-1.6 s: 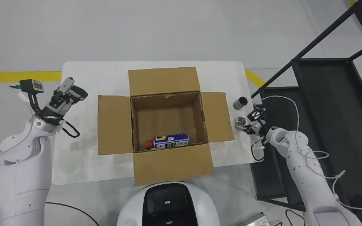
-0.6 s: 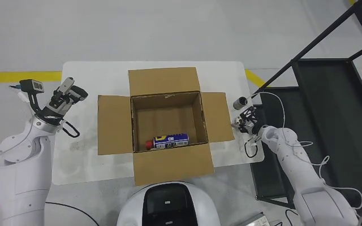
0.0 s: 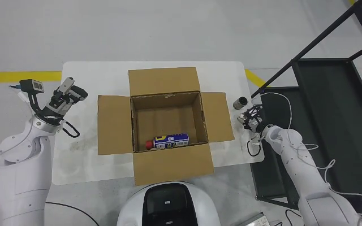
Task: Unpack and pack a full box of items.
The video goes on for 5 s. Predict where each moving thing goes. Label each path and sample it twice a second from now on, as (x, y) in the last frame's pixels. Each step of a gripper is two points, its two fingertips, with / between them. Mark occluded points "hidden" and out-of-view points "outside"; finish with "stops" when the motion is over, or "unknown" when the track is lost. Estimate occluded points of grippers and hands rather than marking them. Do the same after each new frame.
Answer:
silver metal flange: (243, 119) (221, 117) (200, 114) (192, 113) (185, 116) (175, 123) (175, 125) stops
robot's right gripper: (236, 118)/(243, 114) (233, 112)/(240, 103) (194, 120)/(198, 109) (186, 120)/(189, 109) (177, 124)/(178, 113) (175, 126)/(176, 117) (172, 131)/(174, 112) (183, 137)/(190, 102) (220, 126)/(239, 99) (226, 121)/(246, 97) (233, 114)/(254, 100)

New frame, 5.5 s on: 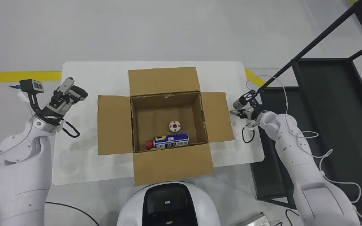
gray metal tube: (240, 103) (238, 103) (238, 105) (242, 110) (238, 120) (239, 124) (239, 125) (241, 120) (234, 102) (213, 103) (189, 109)
robot's right gripper: (229, 113)/(249, 100) (230, 108)/(238, 103) (235, 106)/(239, 104) (240, 113)/(245, 110) (235, 123)/(240, 120) (228, 129)/(247, 115) (230, 131)/(247, 118) (234, 122)/(240, 118) (234, 103)/(240, 96) (182, 116)/(186, 106) (177, 117)/(180, 107)

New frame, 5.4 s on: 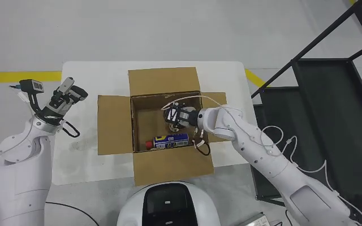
gray metal tube: (170, 115) (162, 117) stops
robot's left gripper: (84, 87)/(70, 79) (84, 87)/(70, 79) (84, 87)/(70, 79) (85, 87)/(71, 79) (98, 106)/(97, 100) (111, 104)/(103, 102) (133, 104)/(128, 102) (143, 107)/(141, 106) (138, 107)/(139, 106) (136, 105)/(136, 105) (135, 105)/(135, 104)
robot's right gripper: (165, 120)/(168, 110) (154, 122)/(156, 114) (154, 126)/(159, 108) (158, 136)/(161, 103) (182, 138)/(190, 104) (182, 138)/(190, 104) (220, 117)/(231, 102) (219, 117)/(227, 113) (225, 127)/(223, 112) (197, 145)/(196, 121) (180, 146)/(188, 121)

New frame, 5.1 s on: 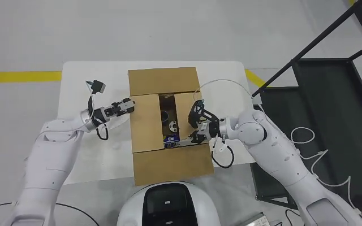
robot's left gripper: (133, 104)/(133, 103) (113, 83)/(115, 81) (114, 80)/(121, 79) (116, 83)/(126, 82) (122, 87)/(131, 81) (131, 80)/(135, 69) (136, 77)/(133, 65) (143, 85)/(140, 78) (142, 102)/(145, 101) (135, 104)/(139, 105) (117, 104)/(115, 104)
robot's right gripper: (180, 146)/(189, 121) (202, 146)/(202, 123) (216, 149)/(211, 133) (217, 144)/(215, 133) (217, 158)/(216, 156) (210, 171)/(209, 170) (209, 163)/(201, 166) (216, 153)/(197, 158) (212, 132)/(200, 132) (199, 119)/(197, 121) (194, 114)/(197, 118)

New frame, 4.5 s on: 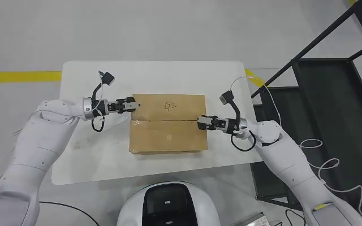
robot's left gripper: (135, 104)/(139, 105) (117, 104)/(115, 104) (111, 110)/(109, 110) (111, 110)/(109, 110) (113, 111)/(111, 110) (110, 121)/(99, 116) (109, 120)/(98, 115) (113, 133)/(97, 118) (115, 137)/(100, 121) (117, 137)/(101, 119) (120, 139)/(102, 119)
robot's right gripper: (199, 119)/(197, 121) (194, 114)/(197, 118) (190, 113)/(193, 118) (189, 110)/(191, 118) stops

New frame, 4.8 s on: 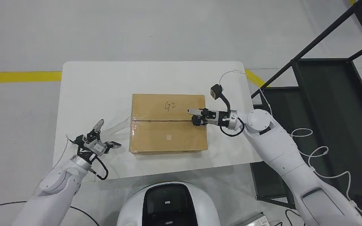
clear tape strip: (102, 134) (103, 133) (102, 128) (103, 119) (117, 114) (134, 115) (142, 116) (147, 118) (150, 119) stops
robot's left gripper: (119, 140)/(101, 119) (116, 136)/(103, 122) (105, 126)/(105, 126) (107, 115)/(107, 115) (133, 113)/(133, 112) (149, 116)/(149, 115) (154, 116)/(155, 115) (153, 122)/(164, 111) (164, 120)/(175, 110) (168, 126)/(176, 120) (150, 126)/(147, 122)
robot's right gripper: (189, 110)/(191, 118) (189, 110)/(191, 118) (189, 110)/(191, 118) (189, 110)/(191, 118) (195, 108)/(195, 118) (224, 101)/(213, 113) (246, 101)/(229, 112) (253, 101)/(235, 112) (261, 101)/(241, 112) (261, 98)/(242, 110) (256, 96)/(238, 108)

